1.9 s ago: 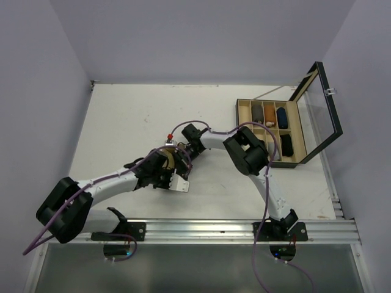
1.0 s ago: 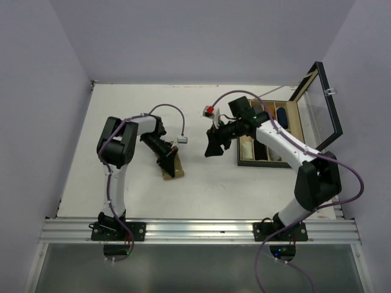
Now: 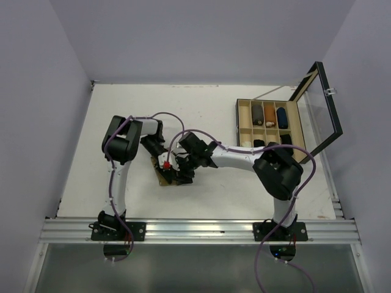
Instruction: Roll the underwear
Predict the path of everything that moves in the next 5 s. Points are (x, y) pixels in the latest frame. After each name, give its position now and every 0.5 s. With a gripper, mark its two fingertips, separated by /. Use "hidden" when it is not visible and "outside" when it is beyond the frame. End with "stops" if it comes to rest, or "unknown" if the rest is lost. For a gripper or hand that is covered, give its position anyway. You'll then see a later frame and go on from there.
robot's left gripper: (172, 182)/(172, 182) (171, 182)/(171, 183) (152, 141)/(153, 147) (137, 143)/(145, 164) (156, 181)/(155, 195) (163, 179)/(162, 189) (164, 185)/(164, 186) (165, 183)/(165, 183) stops
robot's right gripper: (177, 184)/(174, 174) (175, 183)/(174, 181) (175, 190)/(174, 189) (173, 187)/(173, 187) (173, 187)/(173, 187) (173, 187)/(173, 187) (173, 186)/(174, 186) (190, 155)/(193, 155) (191, 163)/(193, 155) (181, 187)/(180, 174) (177, 183)/(175, 174)

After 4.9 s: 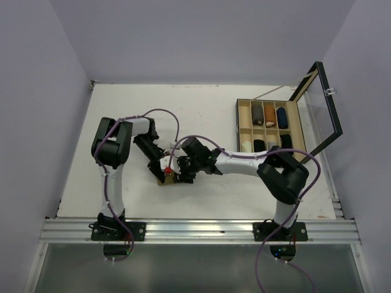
robot's left gripper: (165, 181)/(164, 182) (163, 181)/(163, 182) (138, 143)/(140, 150) (153, 176)/(153, 188) (160, 173)/(159, 184) (162, 178)/(162, 178) (163, 174)/(163, 174) (160, 178)/(160, 178) (160, 178)/(160, 178) (160, 176)/(160, 178) (136, 150)/(139, 158)
robot's right gripper: (177, 182)/(176, 171) (173, 180)/(173, 179) (173, 180)/(173, 180) (171, 180)/(171, 180) (171, 181)/(171, 181) (176, 176)/(180, 177) (195, 154)/(200, 151) (178, 175)/(177, 163) (172, 182)/(169, 173) (170, 179)/(170, 178) (171, 183)/(171, 183)

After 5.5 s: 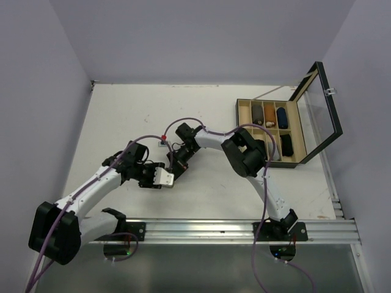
robot's left gripper: (160, 174)/(158, 184) (161, 180)/(161, 183) (163, 180)/(162, 183) (162, 182)/(162, 183) (162, 183)/(162, 184) (161, 183)/(161, 184) (161, 183)/(162, 184) (155, 157)/(156, 162) (150, 166)/(151, 174) (159, 170)/(158, 179) (161, 176)/(160, 181)
robot's right gripper: (171, 183)/(171, 183) (172, 182)/(173, 182) (200, 148)/(203, 147) (192, 161)/(194, 155) (172, 190)/(171, 181) (172, 186)/(171, 178) (171, 185)/(169, 177) (169, 179)/(169, 178) (169, 177)/(169, 176) (169, 179)/(169, 178) (172, 177)/(172, 175)

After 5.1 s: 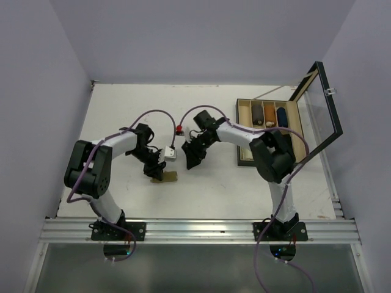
olive-tan underwear: (164, 176) (164, 179) (163, 182) (163, 184) (161, 184) (160, 183) (168, 178) (204, 145) (242, 106) (244, 112) (244, 115)
robot's left gripper: (162, 175)/(162, 179) (162, 176)/(162, 179) (161, 180)/(161, 182) (161, 182)/(161, 183) (159, 182)/(159, 183) (157, 181)/(157, 182) (146, 132)/(148, 137) (134, 88)/(148, 103) (121, 86)/(141, 94) (115, 94)/(136, 100) (114, 95)/(135, 101)
robot's right gripper: (187, 168)/(189, 163) (184, 171)/(184, 164) (170, 188)/(168, 174) (166, 189)/(165, 176) (165, 186)/(163, 178) (163, 186)/(162, 178) (173, 181)/(174, 175) (195, 140)/(198, 138) (245, 107)/(251, 107) (248, 105)/(254, 104) (245, 114)/(250, 113)

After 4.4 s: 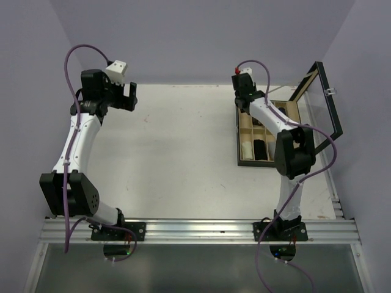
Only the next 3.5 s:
robot's left gripper: (116, 94)/(136, 100) (114, 95)/(135, 101) (115, 98)/(136, 104) (115, 99)/(136, 105) (116, 101)/(137, 106) (116, 101)/(137, 106) (119, 99)/(139, 105) (129, 100)/(146, 107)
robot's right gripper: (250, 103)/(255, 102) (246, 113)/(251, 112) (242, 117)/(247, 116) (243, 120)/(248, 119) (242, 120)/(247, 119) (241, 121)/(249, 119) (239, 113)/(250, 112) (230, 115)/(248, 108)

